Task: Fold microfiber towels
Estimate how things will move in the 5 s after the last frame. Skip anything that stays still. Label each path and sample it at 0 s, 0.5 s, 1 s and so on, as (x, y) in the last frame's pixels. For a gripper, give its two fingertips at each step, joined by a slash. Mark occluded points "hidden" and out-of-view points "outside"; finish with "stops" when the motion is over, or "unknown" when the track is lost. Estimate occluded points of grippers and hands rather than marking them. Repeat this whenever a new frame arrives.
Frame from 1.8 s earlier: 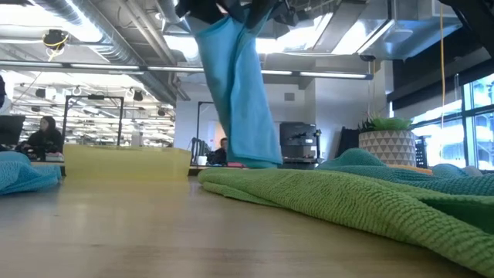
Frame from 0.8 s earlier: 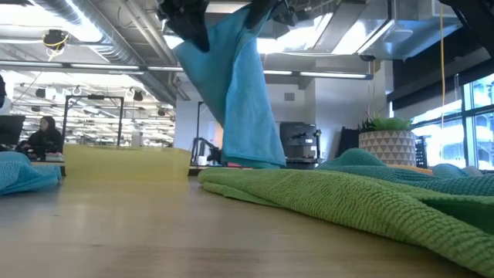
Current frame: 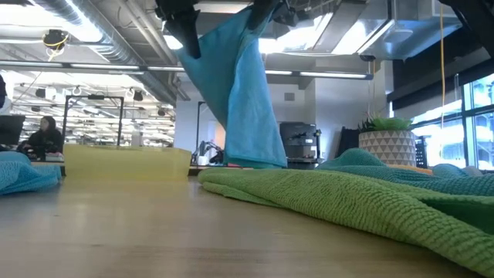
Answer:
light blue microfiber towel: (235, 91) (235, 91) (235, 91) (230, 88) (204, 72) (185, 71) (141, 87) (149, 147) (180, 158) (176, 148) (169, 149)
robot's left gripper: (195, 57)/(197, 58) (189, 61)/(189, 61) (185, 66)/(185, 66) (187, 59)/(187, 59) (150, 17)/(150, 17) outside outside (107, 124)/(107, 124) (138, 118)/(138, 118) (106, 93)/(106, 93) (66, 111)/(66, 111)
robot's right gripper: (251, 28)/(251, 29) (252, 29)/(252, 29) (253, 29)/(253, 30) (256, 40)/(256, 40) (236, 1)/(236, 1) outside outside (235, 136)/(235, 137) (237, 123)/(237, 124) (231, 104)/(231, 104) (235, 123)/(234, 123)

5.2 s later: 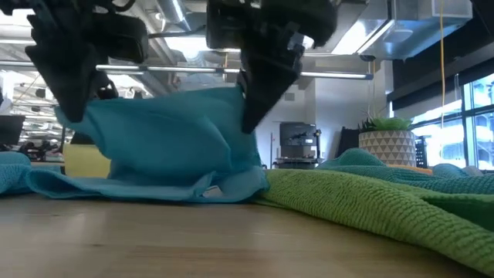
light blue microfiber towel: (166, 151) (156, 157) (146, 167) (136, 178) (135, 179) (135, 179) (135, 179) (128, 179) (117, 179) (107, 175) (104, 158)
robot's left gripper: (77, 121)/(77, 121) (65, 110)/(65, 110) (77, 123)/(66, 103) (110, 112)/(105, 100) (168, 118)/(162, 96) (202, 154)/(194, 137) (188, 169)/(182, 149) (182, 186)/(175, 165) (168, 186)/(157, 163) (120, 165)/(119, 164) (118, 142)/(118, 142)
robot's right gripper: (247, 136)/(247, 136) (259, 144)/(258, 145) (260, 144)/(260, 146) (235, 111)/(241, 126) (258, 53)/(267, 71) (290, 5)/(295, 24) (311, 18)/(312, 34) (309, 17)/(311, 34) (309, 15)/(312, 33) (308, 16)/(310, 33) (305, 28)/(304, 40)

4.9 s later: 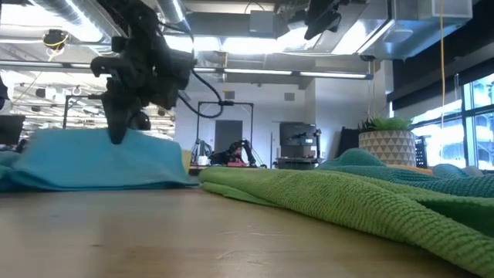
light blue microfiber towel: (100, 161) (117, 150) (117, 143) (126, 144) (134, 147) (136, 152) (127, 160) stops
robot's left gripper: (116, 143)/(116, 143) (121, 129)/(121, 129) (123, 131)/(123, 131) (134, 133)/(134, 133) (132, 146)/(132, 146) (143, 147)/(143, 147) (146, 136)/(146, 138) (129, 141)/(133, 141) (110, 166)/(116, 167) (117, 172)/(118, 173) (127, 169)/(121, 170)
robot's right gripper: (306, 25)/(305, 39) (297, 36)/(298, 46) (286, 36)/(290, 46) (287, 37)/(291, 47) (289, 37)/(292, 47) (291, 38)/(294, 48) stops

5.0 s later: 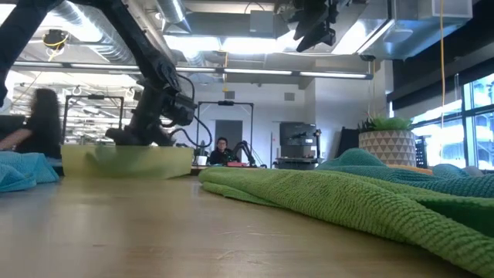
robot's left gripper: (127, 169)/(121, 170) (129, 155)/(123, 158) (122, 133)/(120, 136) (139, 100)/(140, 90) (146, 148)/(142, 144) (139, 154)/(134, 154) (107, 121)/(105, 121) (144, 81)/(151, 75) (170, 49)/(177, 38) (167, 29)/(173, 16) (165, 27)/(171, 14)
robot's right gripper: (293, 39)/(297, 50) (293, 39)/(296, 50) (292, 38)/(295, 49) (292, 38)/(296, 49) (293, 38)/(296, 49) (293, 33)/(296, 45) (293, 35)/(295, 46) (269, 69)/(272, 82) (251, 138)/(258, 146) (247, 168)/(254, 175) (253, 180)/(259, 184)

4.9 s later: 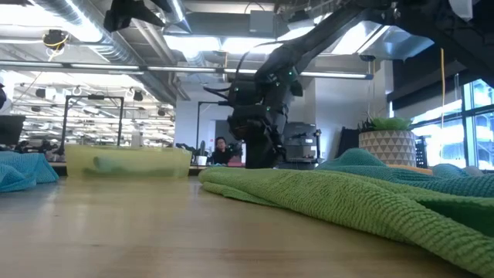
green microfiber towel: (370, 205) (368, 204) (249, 161) (236, 137) (226, 118) (227, 119) (228, 120) (218, 117) (208, 114) (170, 97) (73, 73)
robot's left gripper: (165, 26)/(170, 13) (166, 30)/(171, 20) (179, 25)/(184, 13) (190, 10)/outside (198, 21)/outside (199, 28)/(199, 3) (200, 39)/(203, 18) (202, 32)/(204, 25) outside outside outside
robot's right gripper: (252, 180)/(259, 186) (258, 167)/(258, 167) (222, 64)/(222, 64) (221, 21)/(221, 21) (222, 21)/(222, 21) (226, 25)/(226, 25) (226, 26)/(226, 26) (227, 26)/(227, 26) (224, 24)/(223, 27) outside outside

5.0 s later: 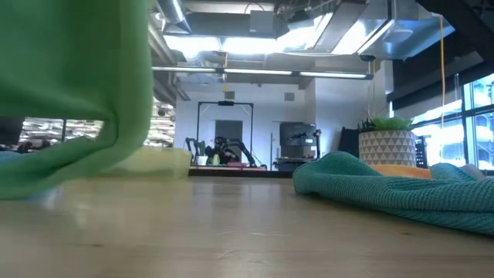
green microfiber towel: (73, 73) (87, 73) (100, 73) (106, 75) (100, 80) (102, 81) (106, 81) (106, 82) (105, 83) (106, 82) (161, 81)
robot's right gripper: outside outside outside outside (209, 30)/(203, 49) (206, 37)/(204, 48) (221, 14)/(216, 32) (213, 41)/(210, 72) (206, 59)/(205, 79) (203, 52)/(202, 63) (232, 27)/(231, 27)

